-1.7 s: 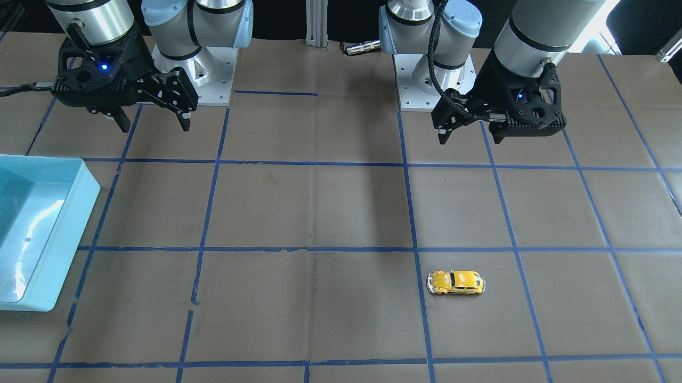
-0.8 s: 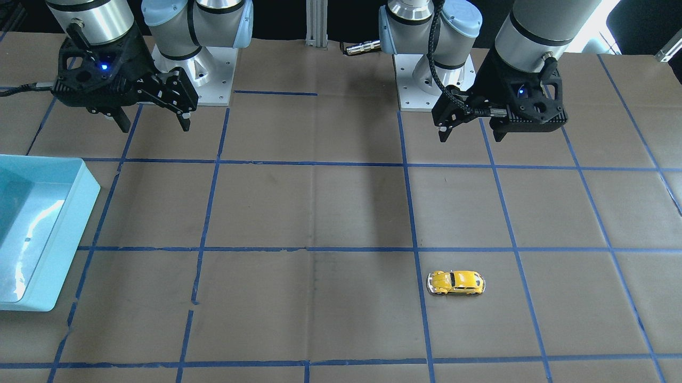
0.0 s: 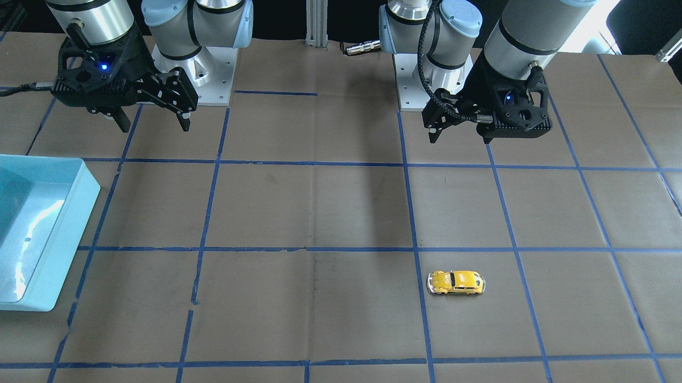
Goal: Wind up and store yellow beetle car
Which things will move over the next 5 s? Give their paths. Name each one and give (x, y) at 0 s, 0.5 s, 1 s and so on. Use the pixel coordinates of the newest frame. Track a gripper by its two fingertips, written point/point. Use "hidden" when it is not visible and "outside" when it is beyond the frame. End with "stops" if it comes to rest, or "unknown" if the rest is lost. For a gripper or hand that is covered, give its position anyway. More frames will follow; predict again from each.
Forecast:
robot's left gripper: (483, 139)/(434, 139) (486, 147)/(438, 147) (509, 184)/(461, 169) (501, 228)/(463, 201) (490, 264)/(464, 228) (484, 293)/(463, 255) (472, 297)/(458, 258) (468, 296)/(458, 258) (468, 297)/(458, 259) (465, 298)/(455, 259) (463, 296)/(454, 261)

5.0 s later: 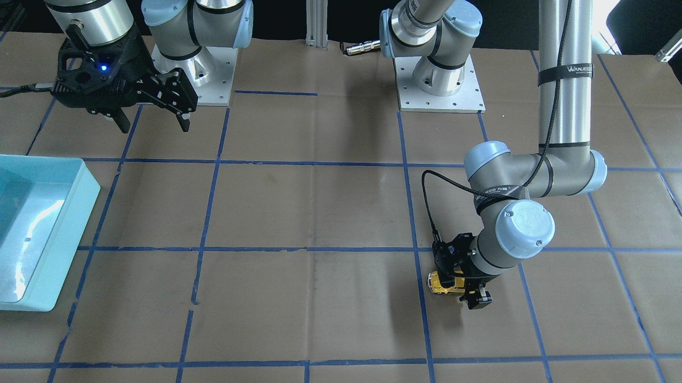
yellow beetle toy car: (456, 283) (456, 283) (456, 282) (456, 280) (455, 280) (454, 279) (459, 278) (465, 278) (471, 278) (476, 276) (483, 274)
robot's left gripper: (463, 296)/(454, 261) (460, 289)/(455, 269) (462, 288)/(457, 269) (456, 287)/(451, 268) (453, 286)/(448, 267) (458, 286)/(452, 267) (462, 286)/(456, 267) (467, 286)/(461, 267) (475, 284)/(468, 266) (481, 282)/(474, 264) (486, 279)/(479, 261)

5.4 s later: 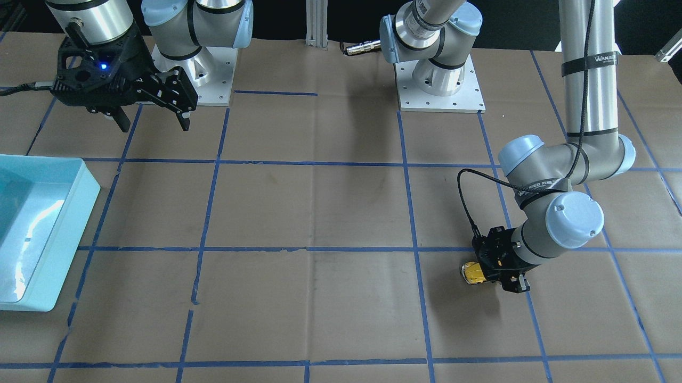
yellow beetle toy car: (489, 272) (494, 272) (496, 271) (495, 270) (494, 270) (494, 270) (480, 272) (447, 278) (414, 283) (400, 285) (387, 287)
robot's left gripper: (498, 278)/(490, 260) (502, 279)/(495, 260) (522, 288)/(505, 253) (538, 277)/(516, 239) (562, 270)/(537, 234) (550, 283)/(528, 248) (539, 300)/(517, 265) (541, 300)/(518, 264) (532, 273)/(504, 238) (489, 223)/(449, 197) (457, 158)/(411, 141)

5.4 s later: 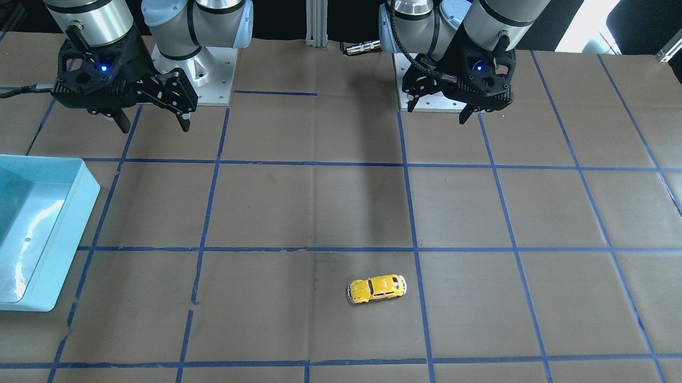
robot's left gripper: (458, 121)/(411, 110) (470, 111)/(422, 104) (495, 129)/(445, 128) (484, 142)/(434, 140) (481, 140)/(432, 137) (480, 139)/(431, 136) (483, 140)/(433, 137) (485, 140)/(436, 138) (491, 141)/(442, 139) (494, 142)/(445, 140) (496, 141)/(447, 139)
robot's right gripper: (186, 129)/(132, 131) (186, 129)/(132, 130) (187, 128)/(133, 130) (187, 128)/(133, 130) (189, 128)/(134, 130) (210, 143)/(159, 143) (251, 170)/(209, 159) (267, 188)/(244, 159) (268, 189)/(261, 150) (291, 213)/(284, 171) (333, 252)/(328, 212)

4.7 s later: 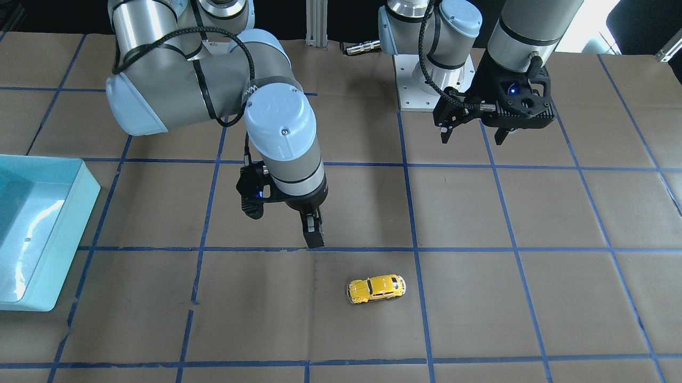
yellow beetle toy car: (376, 288) (375, 289) (374, 289) (373, 289) (371, 289) (369, 288) (368, 286) (366, 283) (365, 282) (306, 265) (235, 242)
robot's right gripper: (314, 231)/(308, 190) (347, 265)/(341, 225) (375, 286)/(367, 246) (383, 299)/(376, 259) (378, 297)/(371, 258) (371, 297)/(365, 259) (370, 294)/(365, 264) (370, 291)/(366, 270) (368, 290)/(362, 268) (339, 284)/(329, 262) (257, 256)/(243, 237)

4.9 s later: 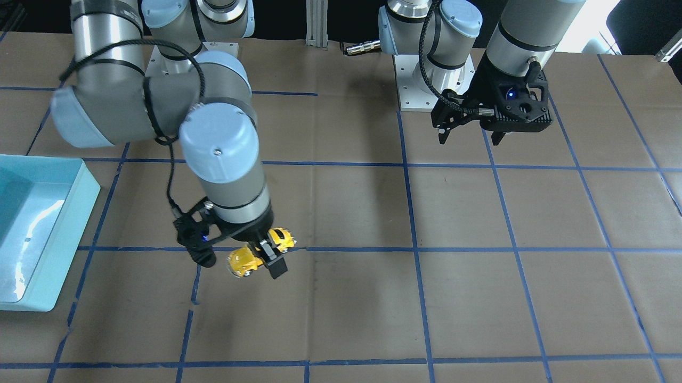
yellow beetle toy car: (261, 252) (164, 215) (97, 198) (49, 194) (7, 192) (7, 206) (13, 215) (18, 224) (22, 229) stops
robot's left gripper: (491, 141)/(443, 140) (485, 142)/(437, 141) (475, 149)/(428, 149) (468, 154)/(420, 155) (467, 154)/(419, 154) (467, 155)/(419, 155) (466, 155)/(418, 155) (466, 154)/(419, 154) (466, 152)/(419, 151) stops
robot's right gripper: (283, 266)/(270, 246) (182, 225)/(165, 209) (100, 203)/(79, 193) (37, 192)/(13, 187) (19, 194)/outside (19, 210)/outside (21, 223)/outside (32, 231)/(11, 229) (38, 233)/(17, 231) (36, 231)/outside (2, 220)/outside

